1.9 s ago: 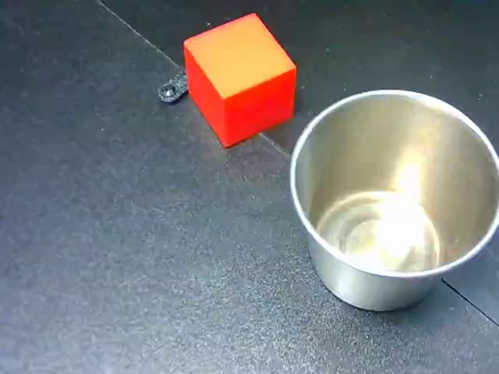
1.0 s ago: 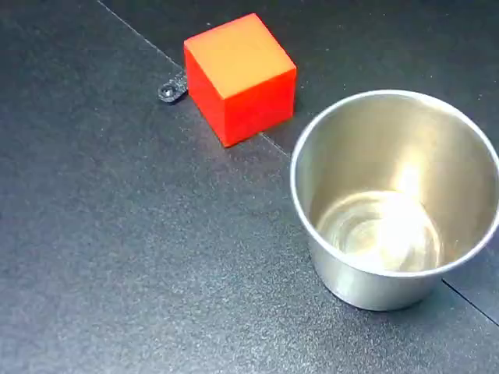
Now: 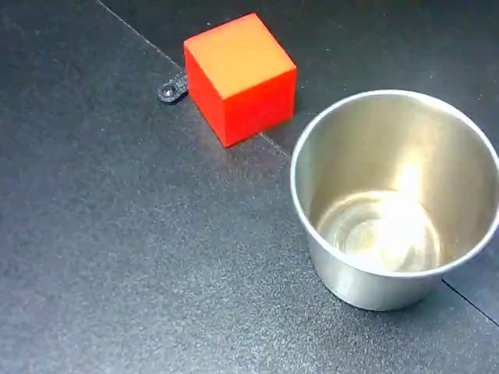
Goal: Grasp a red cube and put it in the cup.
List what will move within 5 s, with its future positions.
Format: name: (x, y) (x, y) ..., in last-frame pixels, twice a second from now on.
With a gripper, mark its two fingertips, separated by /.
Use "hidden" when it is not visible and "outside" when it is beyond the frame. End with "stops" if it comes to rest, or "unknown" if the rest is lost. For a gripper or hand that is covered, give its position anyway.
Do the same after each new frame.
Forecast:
green gripper: outside outside outside outside (181, 23)/(321, 0) (191, 46)/(331, 1) (162, 52)/(310, 8) (108, 80)/(289, 36) (112, 130)/(285, 74) (141, 135)/(283, 80) (181, 119)/(280, 72)

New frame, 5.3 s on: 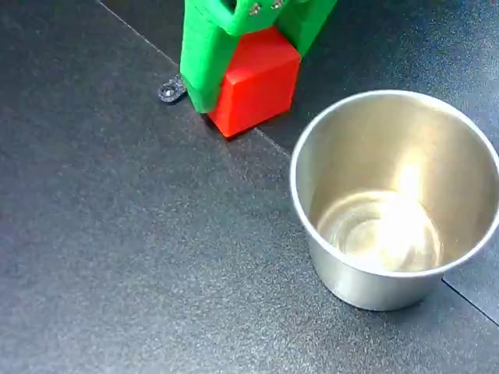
red cube: (244, 68) (220, 5) hidden hidden (385, 16) (392, 62) (401, 109) (412, 127) (417, 132) (390, 196) (380, 223)
steel cup: (394, 199) (394, 199) (394, 199) (394, 199) (394, 199) (394, 199) (394, 199) (394, 199) (394, 199) (389, 207) (388, 210)
green gripper: (203, 108)/(279, 67) (176, 34)/(260, 0) outside outside (344, 58)/(425, 9) (351, 112)/(431, 56) (360, 166)/(438, 104) (371, 187)/(448, 122) (376, 192)/(454, 126) (350, 207)/(450, 133) (361, 158)/(471, 94)

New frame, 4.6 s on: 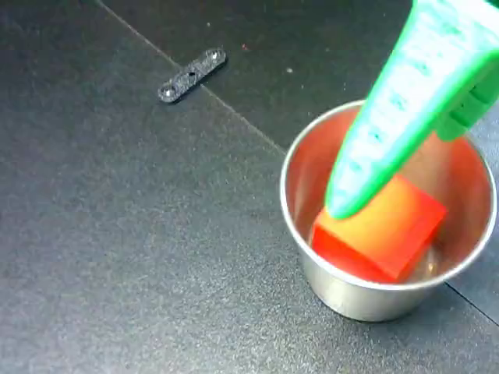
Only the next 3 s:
green gripper: (338, 213)/(448, 135) (370, 136)/(480, 79) outside outside outside outside outside

